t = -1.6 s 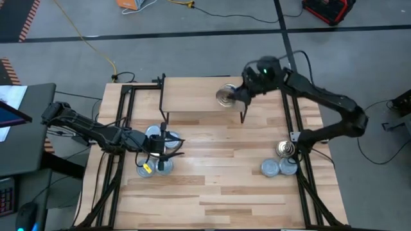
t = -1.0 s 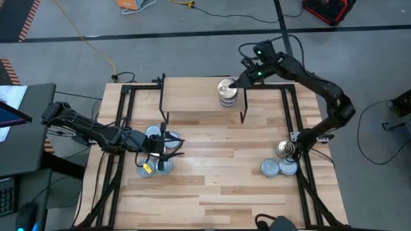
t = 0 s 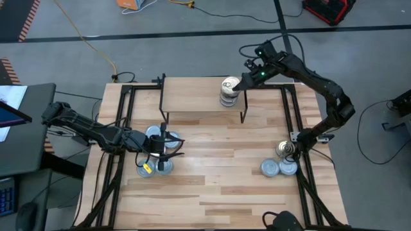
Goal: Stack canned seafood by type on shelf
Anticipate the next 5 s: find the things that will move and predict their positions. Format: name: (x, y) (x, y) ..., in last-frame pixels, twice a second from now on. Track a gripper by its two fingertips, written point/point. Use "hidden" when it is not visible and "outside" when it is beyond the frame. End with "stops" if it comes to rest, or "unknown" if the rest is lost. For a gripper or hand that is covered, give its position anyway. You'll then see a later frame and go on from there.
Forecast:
flat silver-blue can: (164, 167) (164, 167) (164, 167) (164, 167) (164, 167) hidden hidden hidden (189, 161) stops
robot's left gripper: (185, 142)/(184, 153) (185, 142)/(184, 153) (185, 142)/(184, 153) (182, 148)/(181, 158) (167, 154)/(168, 163) (171, 160)/(172, 169) (190, 161)/(189, 170) (202, 157)/(200, 166) (203, 160)/(201, 168) (206, 160)/(204, 169) (207, 159)/(205, 167)
robot's right gripper: (232, 90)/(237, 91) (234, 88)/(240, 88) (241, 93)/(248, 92) (248, 127)/(257, 118) (227, 146)/(232, 132) (222, 140)/(227, 127) (222, 141)/(227, 127) (225, 143)/(230, 129) stops

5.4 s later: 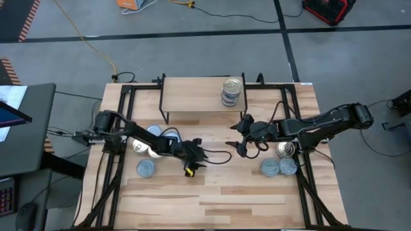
robot's left gripper: (207, 160)/(206, 167) (210, 162)/(209, 168) (211, 154)/(210, 162) (202, 152)/(201, 159) (197, 155)/(196, 163) (202, 158)/(201, 163) (205, 158)/(204, 161) (205, 156)/(204, 159) (202, 162)/(201, 165) (197, 164)/(196, 167) (193, 167)/(192, 173)
robot's right gripper: (226, 143)/(230, 129) (226, 144)/(230, 129) (226, 144)/(230, 129) (226, 145)/(229, 131) (225, 144)/(229, 130) (225, 144)/(229, 130) (225, 145)/(229, 130) (229, 144)/(233, 129) (239, 146)/(242, 131) stops

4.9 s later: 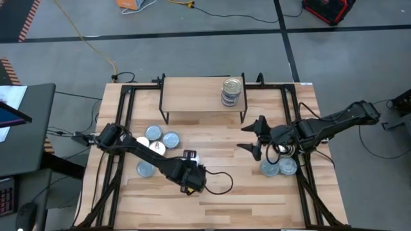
flat silver-blue can: (191, 159) (191, 154) (193, 155) (196, 160) (207, 163) (211, 163) (210, 163) (205, 152) (195, 106) (194, 91) (194, 93)
robot's left gripper: (194, 167)/(194, 172) (189, 160)/(189, 164) (187, 164)/(187, 164) (187, 172)/(187, 172) (203, 163)/(203, 170) (218, 152)/(217, 167) (212, 158)/(211, 170) (207, 151)/(206, 157) (196, 101)/(198, 105) (193, 87)/(195, 88) (192, 90)/(196, 91)
robot's right gripper: (237, 145)/(241, 130) (235, 145)/(239, 130) (233, 145)/(237, 130) (232, 145)/(236, 131) (235, 149)/(238, 134) (240, 153)/(243, 138) stops

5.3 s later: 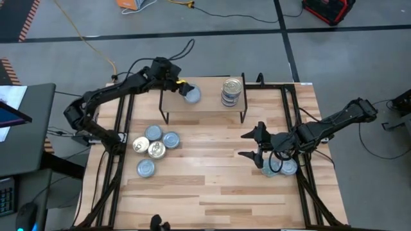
gold-lidded can: (157, 150) (157, 150) (157, 150) (157, 150) (161, 152) (165, 153) (167, 154) (166, 154) (164, 154) (168, 153) (191, 146)
robot's left gripper: (188, 85)/(194, 88) (183, 87)/(187, 99) (173, 133)/(174, 145) (163, 149)/(163, 159) (159, 151)/(160, 160) (163, 159)/(163, 159) (168, 168)/(168, 168) (178, 154)/(179, 165) (168, 148)/(166, 161) (161, 151)/(159, 159) (186, 145)/(186, 153)

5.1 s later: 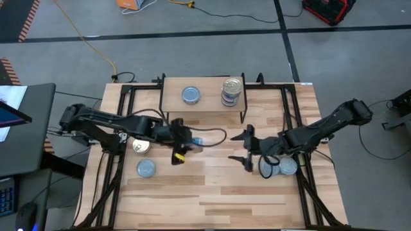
gold-lidded can: (195, 144) (204, 143) (209, 143) (209, 144) (222, 128) (234, 95) (235, 86) (234, 84) stops
robot's left gripper: (192, 140)/(192, 149) (206, 139)/(205, 147) (209, 139)/(209, 148) (208, 139)/(208, 149) (199, 124)/(200, 138) (197, 125)/(198, 137) (191, 115)/(193, 127) (186, 106)/(190, 118) (186, 105)/(189, 116) stops
robot's right gripper: (228, 157)/(230, 140) (215, 155)/(217, 138) (207, 158)/(208, 139) (209, 153)/(209, 143) (223, 141)/(224, 131) (233, 98)/(237, 93) (232, 86)/(235, 84) (227, 84)/(230, 84) (230, 85)/(234, 85) (234, 86)/(239, 86) (235, 84)/(240, 84)

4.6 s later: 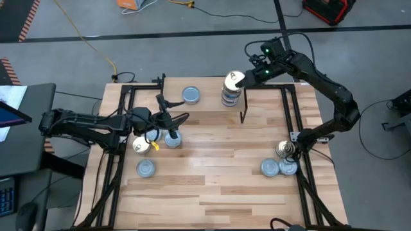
flat silver-blue can: (173, 139) (173, 139) (173, 139) (173, 139) (173, 139) (173, 139) (174, 142) (175, 150) (180, 152) hidden hidden
robot's left gripper: (185, 103)/(189, 115) (185, 103)/(189, 115) (185, 104)/(189, 115) (187, 113)/(189, 124) (178, 133)/(179, 144) (173, 140)/(172, 150) (172, 146)/(172, 147) (172, 156)/(172, 156) (185, 156)/(184, 160) (185, 147)/(181, 160) (177, 145)/(172, 154)
robot's right gripper: (235, 86)/(240, 86) (236, 83)/(241, 83) (239, 84)/(244, 85) (247, 106)/(252, 100) (230, 139)/(232, 128) (219, 143)/(219, 130) (218, 147)/(218, 135) (218, 147)/(219, 134) (225, 143)/(227, 131) stops

